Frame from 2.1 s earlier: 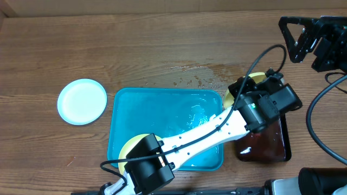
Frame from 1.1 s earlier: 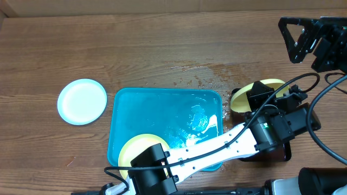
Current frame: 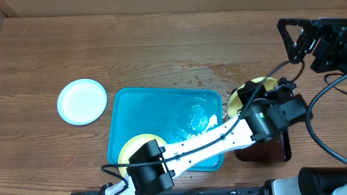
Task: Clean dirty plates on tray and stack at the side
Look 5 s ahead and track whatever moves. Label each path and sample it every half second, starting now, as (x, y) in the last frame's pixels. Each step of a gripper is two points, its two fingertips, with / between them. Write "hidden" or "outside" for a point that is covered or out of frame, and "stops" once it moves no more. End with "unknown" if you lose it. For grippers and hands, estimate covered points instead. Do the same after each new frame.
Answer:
yellow plate: (253, 98) (231, 84) (185, 68) (137, 86) (83, 100) (74, 102) (81, 101) stops
yellow plate with red stain: (145, 161) (145, 161) (145, 161) (145, 161) (145, 161) (145, 161) (145, 161) (145, 161) (145, 161) (146, 161) (152, 153)
robot's left gripper: (247, 82)/(247, 83) (205, 66)/(205, 66) (164, 63)/(164, 63) (107, 98)/(107, 97) (61, 121)/(61, 121) (63, 123)/(63, 122) (86, 106)/(90, 99) (100, 109)/(110, 103) (108, 131)/(123, 126) (122, 142)/(136, 141) (132, 148)/(133, 148)
robot's right gripper: (279, 23)/(316, 22) (276, 23)/(312, 23) (276, 23)/(312, 23) (264, 28)/(295, 30) (252, 35)/(282, 37) (250, 36)/(279, 39) stops

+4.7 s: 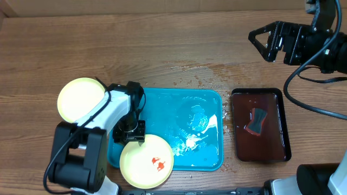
yellow plate with red stain: (146, 161) (155, 147) (158, 123) (158, 111) (165, 112) (167, 106) (166, 110) (167, 117) (170, 121) stops
robot's left gripper: (126, 146)/(139, 145) (134, 146)/(134, 146) (135, 122)/(135, 122) (129, 104)/(146, 108) (142, 120)/(148, 117) (147, 123)/(147, 123) (145, 114)/(145, 114) (143, 112)/(143, 112) (151, 113)/(151, 113) stops
robot's right gripper: (250, 36)/(279, 39) (250, 37)/(279, 38) (250, 37)/(279, 38) (250, 37)/(279, 38) (249, 37)/(279, 38) (249, 37)/(279, 38) (249, 37)/(279, 38) (244, 61)/(272, 71) (242, 91)/(266, 105) (244, 112)/(267, 125) (253, 115)/(263, 122)

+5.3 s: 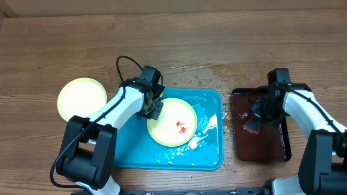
yellow plate with red stain: (172, 122) (172, 122) (172, 122) (172, 122) (173, 122) (173, 121) (175, 121) (179, 120) (182, 121) (183, 119) (183, 116)
red and dark sponge: (255, 120) (261, 104) (253, 123) (253, 118) (265, 112) (272, 108) (246, 102) (207, 104) (183, 121) (191, 119) (197, 110)
robot's left gripper: (151, 113)/(152, 113) (151, 113)/(152, 113) (151, 113)/(152, 113) (152, 113)/(152, 113) (152, 113)/(152, 113) (152, 113)/(152, 113) (152, 113)/(152, 113) (159, 114)/(159, 114) stops
robot's right gripper: (258, 118)/(258, 118) (264, 100)/(264, 100) (255, 120)/(255, 120) (256, 112)/(256, 112) (268, 103)/(268, 103) (276, 104)/(276, 104) (248, 96)/(248, 96) (200, 93)/(200, 93) (185, 120)/(185, 120) (204, 122)/(204, 122) (197, 104)/(197, 104)

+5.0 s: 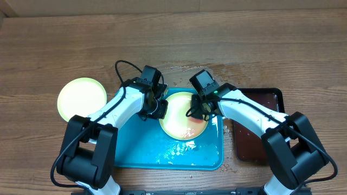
red and dark sponge: (198, 110) (182, 110) (190, 108) (200, 116) (191, 128) (178, 125) (186, 116) (196, 121) (187, 130) (175, 126) (187, 115)
robot's right gripper: (199, 106)/(199, 106) (176, 120)/(176, 120) (194, 99)/(194, 99) (210, 116)/(210, 116) (187, 129)/(187, 129) (176, 120)/(176, 120) (186, 111)/(186, 111) (208, 117)/(208, 117) (188, 127)/(188, 127) (171, 125)/(171, 125) (189, 110)/(189, 110)

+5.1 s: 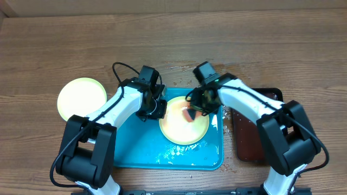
red and dark sponge: (193, 112) (192, 116) (191, 120) (190, 125) (220, 117) (249, 110) (255, 113) (256, 120) (257, 126) stops
robot's left gripper: (160, 116)/(160, 116) (161, 117)/(161, 117) (160, 117)/(160, 117) (160, 117)/(160, 117) (160, 117)/(160, 117) (159, 117)/(159, 117) (159, 117)/(159, 117) (159, 116)/(159, 116) (157, 116)/(165, 116) (156, 115)/(168, 117) (163, 116)/(163, 116)
robot's right gripper: (198, 108)/(199, 108) (201, 117)/(201, 117) (175, 133)/(175, 133) (192, 122)/(192, 122) (209, 102)/(209, 102) (256, 100)/(256, 100) (256, 120)/(268, 124) (248, 96)/(273, 105) (253, 37)/(282, 50) (244, 31)/(272, 43) (232, 30)/(255, 36)

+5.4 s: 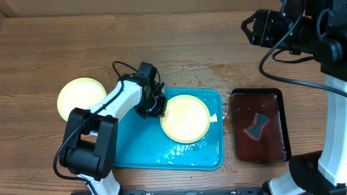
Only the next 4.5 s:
yellow plate with red stain: (185, 119) (199, 109) (213, 100) (229, 101) (245, 104) (256, 103) (258, 97) (260, 91) (262, 92) (265, 98)
robot's left gripper: (163, 115)/(163, 115) (162, 104)/(162, 104) (188, 90)/(188, 90) (218, 86)/(218, 86) (229, 84)/(230, 84) (242, 89)/(242, 89) (245, 78)/(245, 78) (250, 73)/(250, 74) (260, 82)/(260, 82) (259, 81)/(259, 81)
robot's right gripper: (244, 26)/(257, 28) (258, 21)/(263, 22) (285, 12)/(285, 12) (288, 13)/(288, 13) (294, 1)/(294, 1) (309, 2)/(309, 2) (302, 22)/(302, 22) (296, 25)/(296, 25) (295, 25)/(295, 25) (293, 27)/(293, 27)

